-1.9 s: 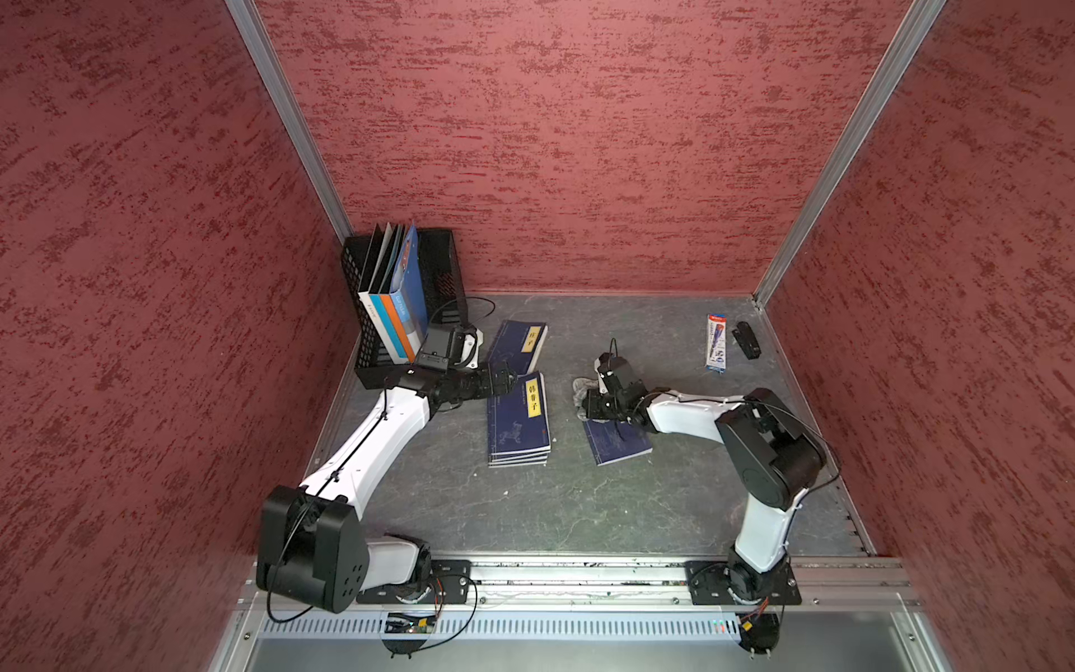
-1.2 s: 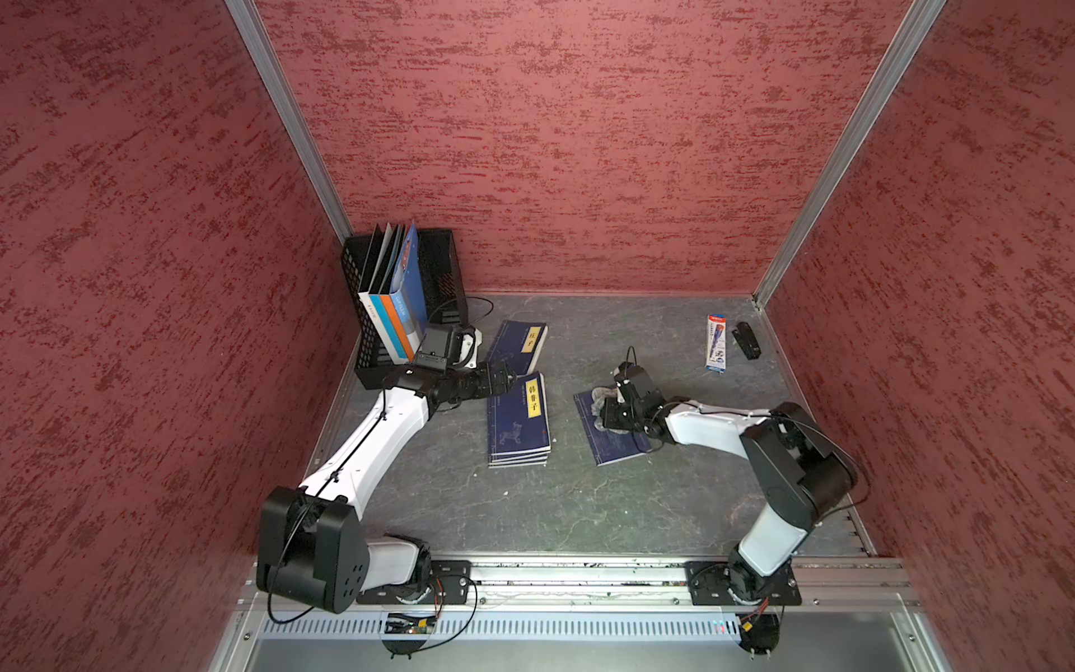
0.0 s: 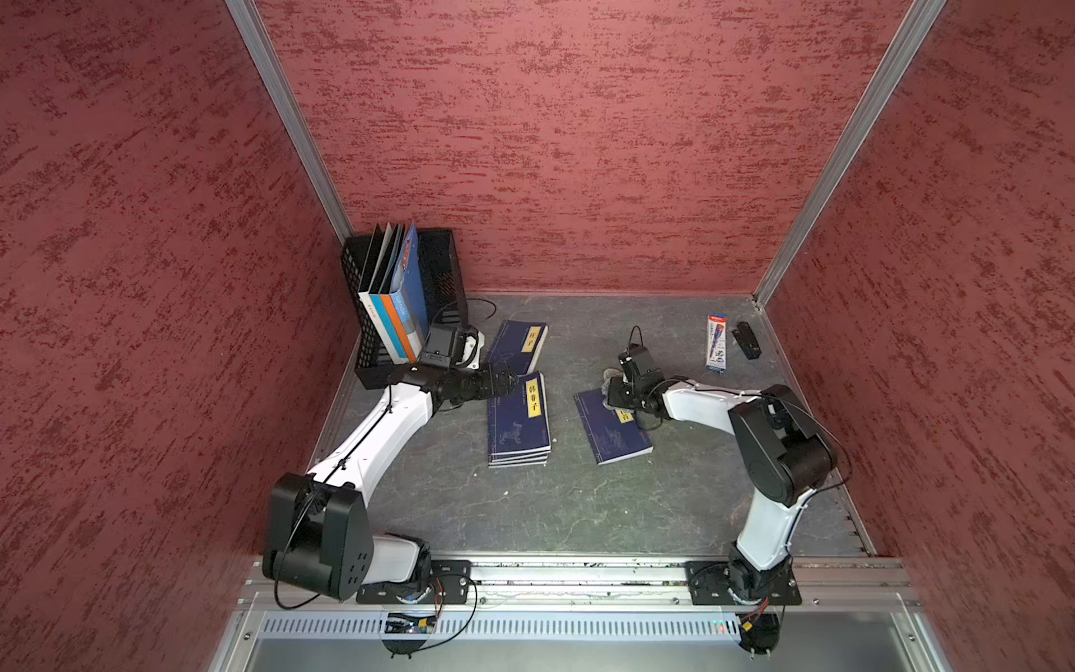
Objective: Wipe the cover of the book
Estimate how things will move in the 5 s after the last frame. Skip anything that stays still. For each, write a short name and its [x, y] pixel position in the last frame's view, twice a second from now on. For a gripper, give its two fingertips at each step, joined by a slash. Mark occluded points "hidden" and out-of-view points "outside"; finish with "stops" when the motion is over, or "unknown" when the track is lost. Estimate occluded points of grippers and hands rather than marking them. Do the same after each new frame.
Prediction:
grey cloth: [613, 386] [630, 413] [601, 388] [603, 427] [581, 399] [601, 436] [594, 410] [621, 382] [656, 386] [670, 389] [672, 390]
robot's left gripper: [480, 387]/[516, 380] [479, 387]/[515, 379] [490, 390]/[527, 385] [489, 388]/[526, 383] [488, 387]/[526, 382] [490, 388]/[527, 383] [495, 388]/[532, 384] [518, 395]/[556, 395] [540, 402]/[578, 406] [555, 413]/[593, 417] [565, 416]/[602, 418]
robot's right gripper: [615, 393]/[620, 394] [628, 430]/[634, 431] [599, 396]/[604, 396] [603, 443]/[609, 443] [581, 404]/[586, 404] [602, 448]/[607, 448] [594, 423]/[600, 423] [619, 387]/[626, 388] [659, 373]/[675, 377] [658, 368]/[684, 374] [626, 415]/[649, 418]

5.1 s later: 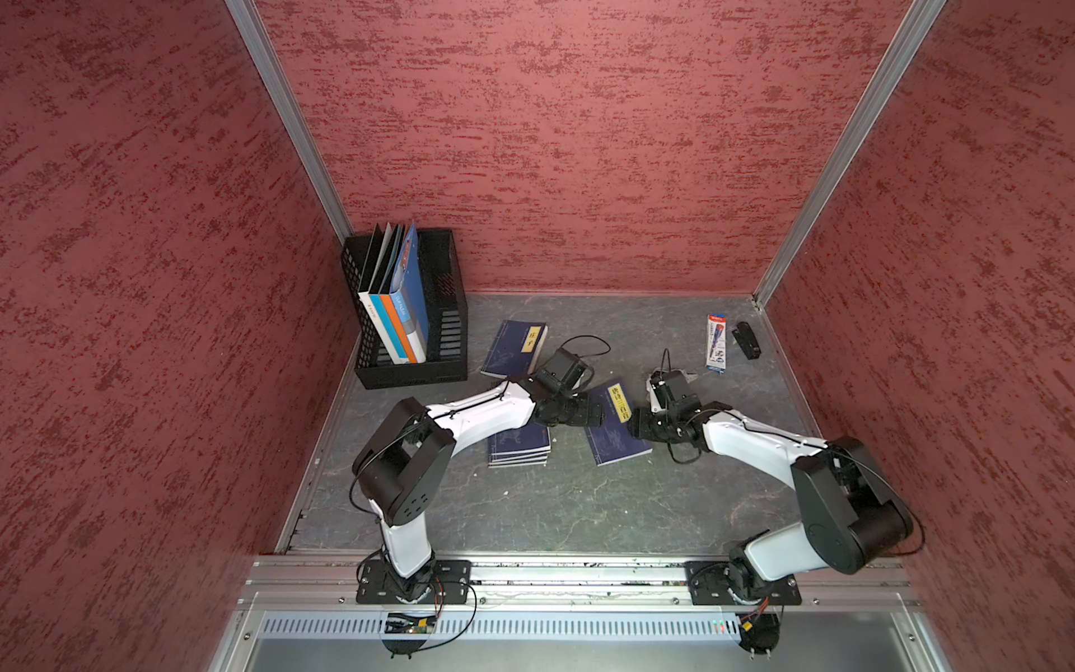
robot's left gripper: [568, 415]/[604, 416] [571, 415]/[605, 415] [575, 413]/[607, 413] [571, 421]/[599, 420] [577, 425]/[603, 423] [580, 420]/[605, 418] [582, 418]/[600, 414] [586, 407]/[599, 404] [585, 401]/[600, 395] [586, 399]/[596, 393] [593, 395]/[595, 394]
robot's right gripper: [628, 425]/[649, 428] [630, 439]/[644, 441] [622, 443]/[638, 444] [622, 421]/[631, 421] [626, 421]/[638, 421] [626, 414]/[634, 415] stops

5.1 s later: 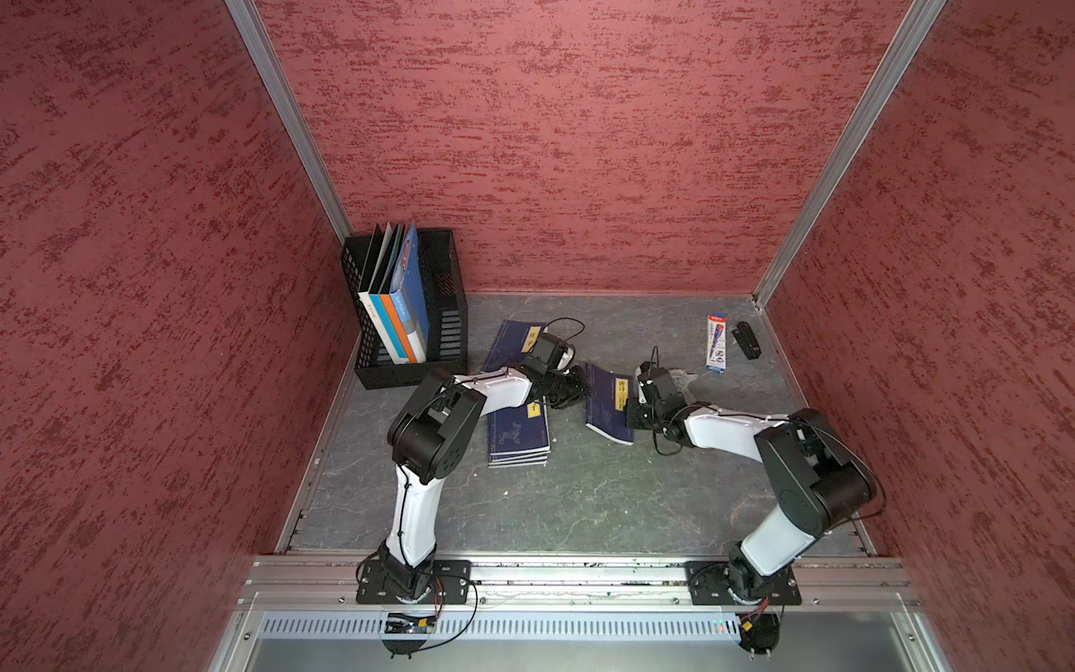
dark navy book with yellow label: [608, 403] [575, 404] [542, 406] [516, 407] stops
robot's left gripper: [593, 394]/[595, 393] [591, 381]/[593, 380] [529, 388]/[530, 387] [494, 409]/[495, 407] [499, 412]/[501, 411] [500, 408]/[503, 406] [499, 414]/[506, 409] [492, 413]/[509, 401] [483, 415]/[505, 402] [488, 407]/[507, 395] [489, 408]/[508, 397]
robot's right gripper: [624, 411]/[634, 412] [623, 404]/[644, 405] [620, 400]/[644, 401] [614, 397]/[638, 397] [613, 397]/[636, 398] [611, 401]/[634, 401] [593, 406]/[616, 405] [572, 404]/[595, 401] [560, 401]/[583, 397] [552, 393]/[575, 390] [547, 394]/[570, 390]

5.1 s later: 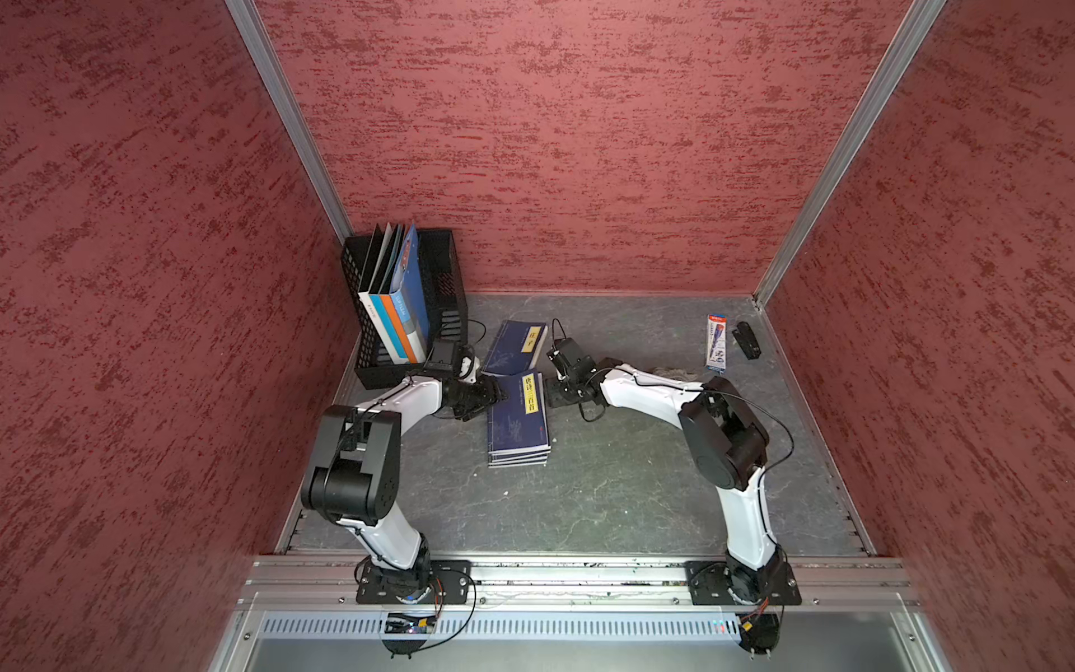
blue book with yellow label: [516, 348] [516, 348] [515, 348] [514, 348] [514, 348] [514, 348] [517, 348] [531, 348] [550, 346] [554, 346] [559, 346]
robot's left gripper: [489, 408]/[508, 397] [483, 402]/[507, 391] [482, 359]/[510, 349] [487, 350]/[515, 342] [496, 347]/[526, 342] [492, 345]/[524, 341] [494, 349]/[525, 347] [507, 350]/[536, 348] [537, 346]/[565, 346] [519, 348]/[549, 345] [532, 348]/[556, 347]
robot's right gripper: [546, 395]/[569, 390] [555, 389]/[579, 385] [549, 345]/[572, 342] [535, 349]/[556, 347] [538, 344]/[558, 345] [543, 345]/[561, 348] [542, 348]/[560, 351] [549, 350]/[564, 352] [573, 350]/[585, 351] stops

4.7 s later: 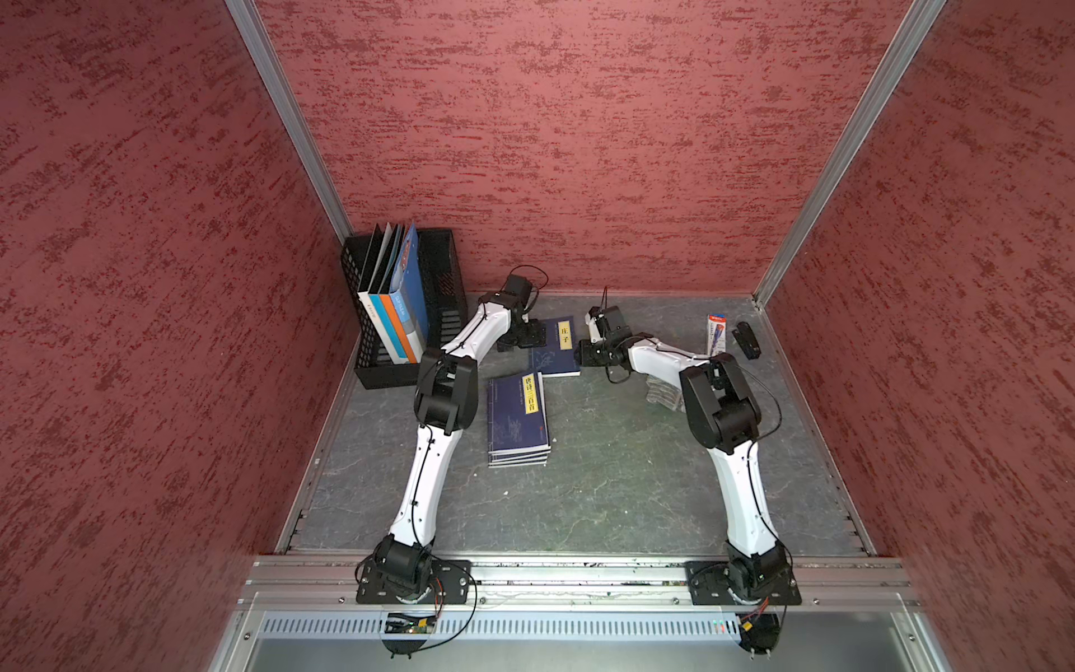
grey cloth: [672, 390] [672, 390] [672, 390] [672, 390] [672, 390] [672, 390] [672, 390] [674, 390] [675, 385] [633, 363] [621, 412]
blue book with yellow label: [554, 346] [562, 346] [580, 354] [603, 386] [614, 430] stops
robot's left gripper: [515, 347]/[544, 344] [539, 353]/[562, 352] [554, 361]/[576, 362] [577, 401]/[599, 404] [583, 445]/[607, 449] [573, 409]/[606, 412] [550, 404]/[586, 407] [528, 401]/[564, 402] [521, 403]/[557, 402] [498, 393]/[533, 389] [495, 395]/[531, 390]
robot's right gripper: [579, 353]/[591, 353] [579, 354]/[590, 354] [593, 363]/[603, 364] [617, 397]/[627, 397] [626, 446]/[639, 446] [638, 388]/[666, 389] [655, 376]/[685, 377] [657, 389]/[685, 390] [669, 387]/[676, 388] [635, 376]/[641, 376] [623, 425]/[629, 424]

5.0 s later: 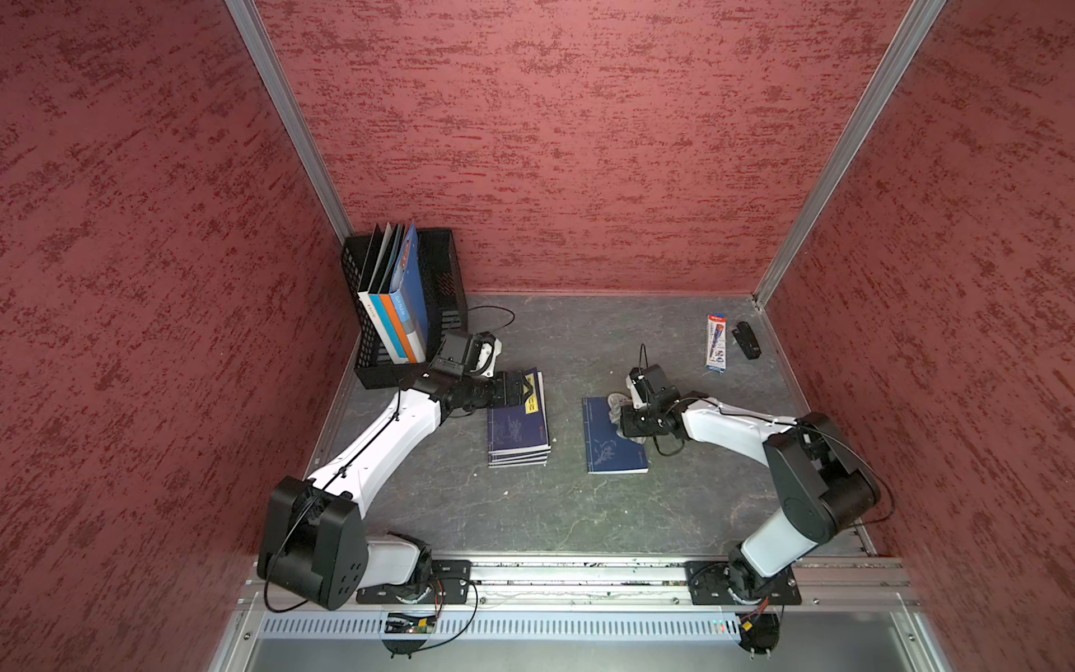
grey cloth: [621, 412] [619, 426] [617, 406] [617, 389] [617, 389] [618, 400] [620, 419] [618, 435] [613, 433] [602, 406] [603, 412]
robot's left gripper: [495, 395]/[531, 390] [488, 393]/[524, 387] [485, 392]/[521, 385] [484, 389]/[519, 383] [483, 390]/[519, 383] [483, 390]/[519, 383] [482, 386]/[518, 379] [479, 384]/[515, 377] stops
robot's right gripper: [623, 425]/[629, 424] [620, 450]/[626, 450] [618, 418]/[624, 418] [621, 404]/[627, 404] [621, 403]/[627, 403] [619, 400]/[626, 400] [626, 429]/[633, 428] [620, 456]/[627, 457] [614, 453]/[621, 453] [603, 409]/[610, 409] [595, 450]/[602, 449]

